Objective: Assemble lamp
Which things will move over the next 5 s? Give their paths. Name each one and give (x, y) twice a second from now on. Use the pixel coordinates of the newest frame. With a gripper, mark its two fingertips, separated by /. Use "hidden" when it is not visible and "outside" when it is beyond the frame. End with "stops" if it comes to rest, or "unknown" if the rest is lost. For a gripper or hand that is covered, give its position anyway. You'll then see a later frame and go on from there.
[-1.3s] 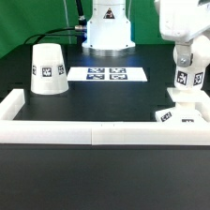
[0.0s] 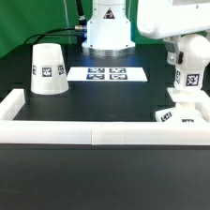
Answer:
gripper: (179, 63)/(203, 57) (174, 61)/(208, 59) (172, 59)/(208, 62) (175, 57)/(207, 64) (174, 57)/(208, 64) (168, 59)/outside (168, 61)/outside (171, 64)/(208, 57) (179, 65)/(205, 56) (181, 67)/(194, 55) (182, 66)/(193, 56)

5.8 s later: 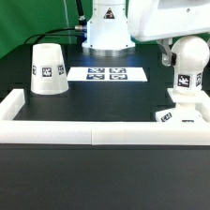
gripper: (174, 64)/(204, 59) (173, 61)/outside (177, 59)/outside (175, 59)/outside (172, 60)/outside (173, 65)/outside (181, 65)/(208, 56) (187, 67)/(199, 54) (191, 68)/(192, 54) (189, 68)/(189, 56) (184, 67)/(193, 57)

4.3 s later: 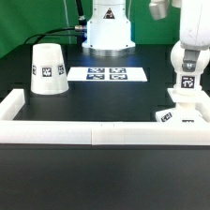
gripper: (190, 69)/(189, 55) (188, 68)/(189, 56) (181, 66)/(199, 58) (176, 64)/(208, 60) (175, 62)/outside (177, 60)/outside (180, 59)/outside (173, 60)/outside (171, 64)/outside (177, 66)/(208, 57) (185, 69)/(203, 58)

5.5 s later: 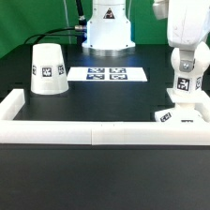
gripper: (188, 70)/(197, 58) (188, 68)/(196, 59) (180, 67)/(203, 60) (176, 65)/(208, 62) (172, 63)/outside (175, 60)/(208, 67) (181, 59)/(206, 68) (178, 59)/outside (173, 61)/outside (172, 63)/outside (177, 65)/outside

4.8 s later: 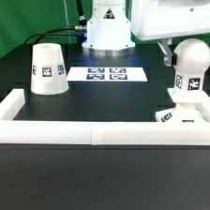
white lamp bulb: (191, 68) (190, 68) (189, 68) (188, 68) (188, 66) (188, 64) (185, 63) (181, 63) (176, 63) (174, 63) (174, 63)
white lamp base: (185, 113) (184, 112) (183, 112) (183, 112) (180, 110) (177, 108) (175, 107) (173, 108) (171, 109) stops
gripper: (176, 64)/outside (179, 66)/(208, 57) (182, 68)/(201, 57) (184, 67)/(198, 58) (179, 66)/(203, 59) (174, 62)/(208, 59) (171, 60)/(208, 59) (165, 52)/(208, 51) (144, 30)/(187, 29) (130, 23)/(173, 23) (127, 27)/(168, 26)

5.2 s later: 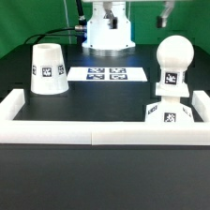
white lamp shade: (49, 69) (49, 69) (49, 69) (49, 69) (49, 69) (49, 69) (49, 69) (49, 69) (49, 68) (57, 62) (71, 52)
gripper: (117, 29)/(155, 28) (85, 44)/(121, 43) (84, 44)/(120, 43) (67, 42)/(100, 41) (47, 35)/(79, 34) (42, 46)/(74, 45) (46, 50)/(77, 48) (50, 54)/(75, 53) (60, 53)/(64, 53) (66, 50)/(68, 50) (85, 35)/(88, 35)

